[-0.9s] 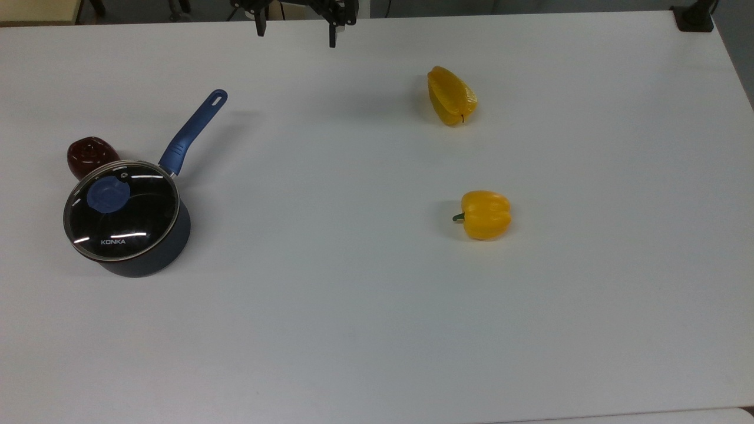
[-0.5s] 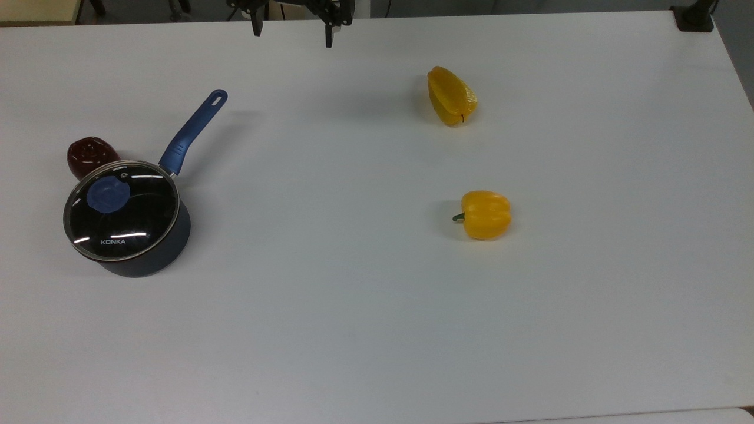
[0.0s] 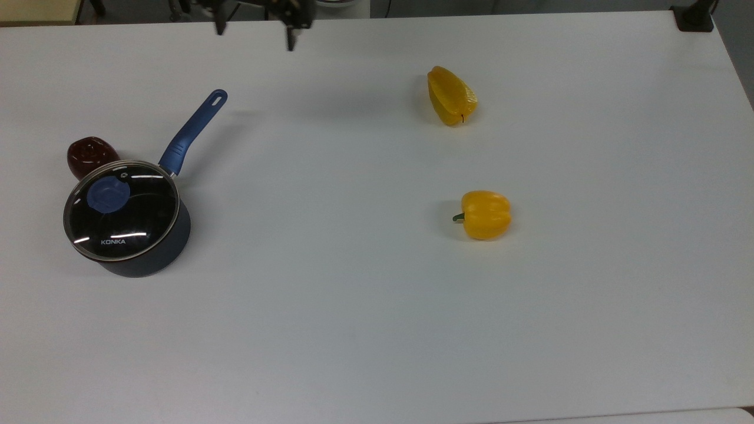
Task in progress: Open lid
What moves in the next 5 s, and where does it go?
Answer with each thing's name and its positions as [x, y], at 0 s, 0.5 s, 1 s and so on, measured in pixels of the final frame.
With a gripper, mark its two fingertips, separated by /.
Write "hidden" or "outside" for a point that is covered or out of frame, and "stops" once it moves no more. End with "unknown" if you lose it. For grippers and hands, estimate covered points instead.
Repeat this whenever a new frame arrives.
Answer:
glass lid with blue knob: [121, 210] [121, 210] [121, 210] [121, 210] [121, 210] [111, 206] [126, 208] [223, 219] [327, 232] [343, 242] [350, 246]
gripper: [221, 32]/[285, 47] [118, 65]/[178, 87] [72, 138]/[125, 163] [77, 179]/[127, 203] [87, 190]/[130, 211] [89, 194]/[123, 211] [82, 183]/[116, 201] [212, 206]/[249, 222] [303, 217]/[339, 229] [331, 233]/[366, 243] [329, 234]/[366, 244]

